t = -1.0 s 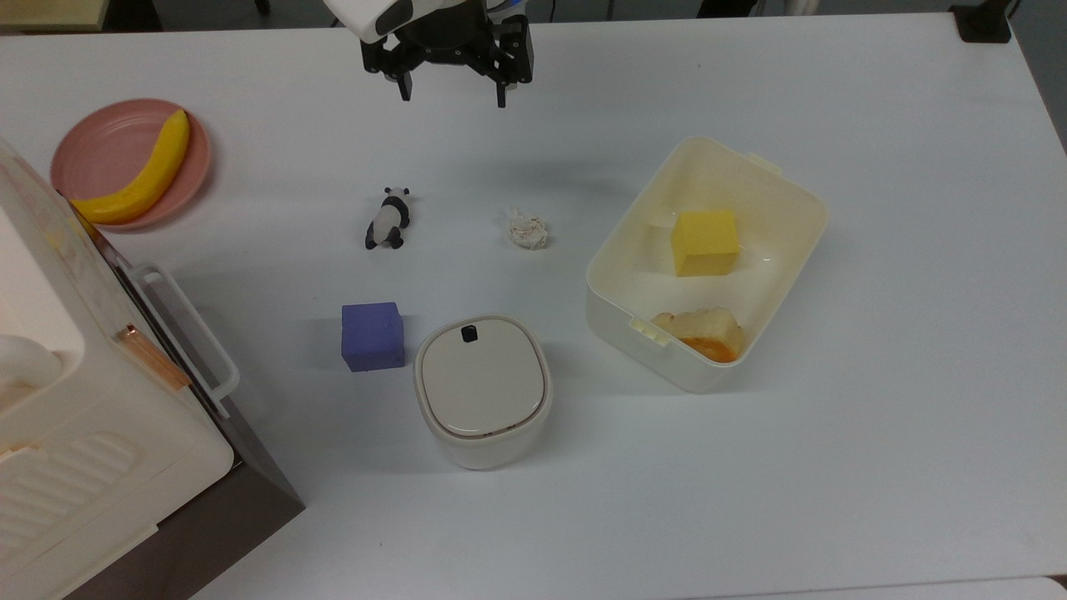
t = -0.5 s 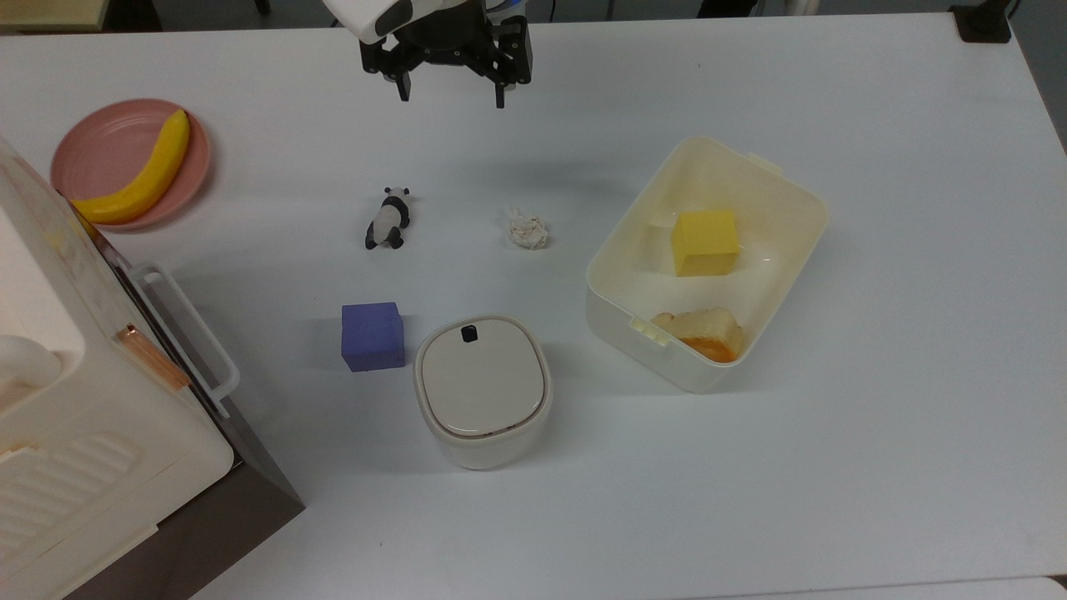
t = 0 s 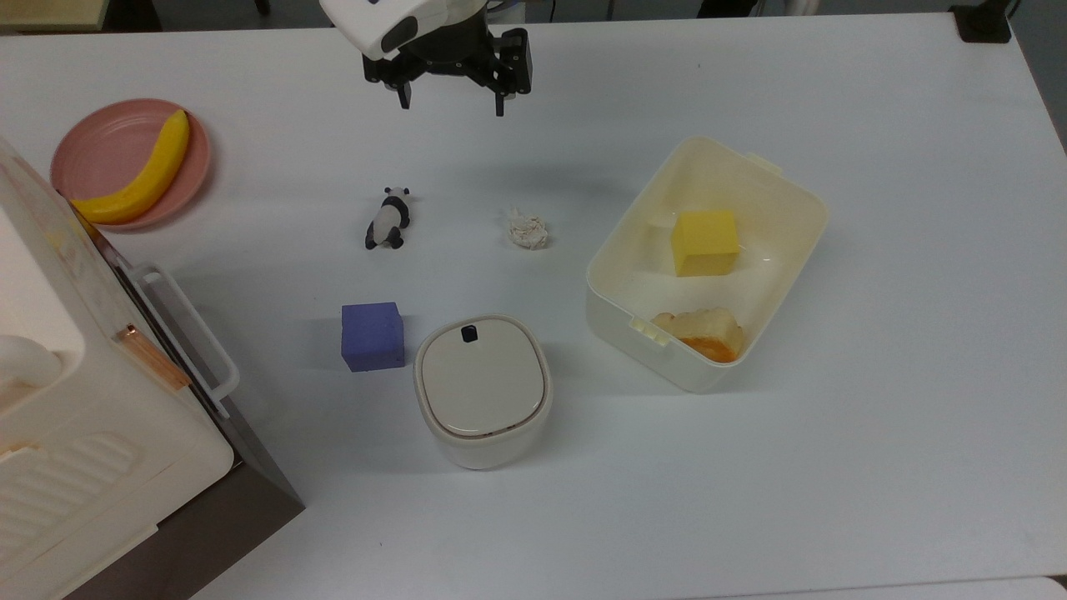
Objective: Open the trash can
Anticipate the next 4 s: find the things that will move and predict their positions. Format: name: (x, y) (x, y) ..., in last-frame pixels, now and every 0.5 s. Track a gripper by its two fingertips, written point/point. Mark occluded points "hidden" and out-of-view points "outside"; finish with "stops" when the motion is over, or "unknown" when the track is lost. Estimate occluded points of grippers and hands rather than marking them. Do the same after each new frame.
gripper: (412, 104)/(497, 111) (429, 134)/(511, 135) (478, 211)/(550, 203) (454, 261)/(497, 259) (473, 287)/(496, 286) (464, 355)/(486, 355) (460, 375)/(479, 376) (427, 263)/(474, 268) (386, 104)/(477, 114)

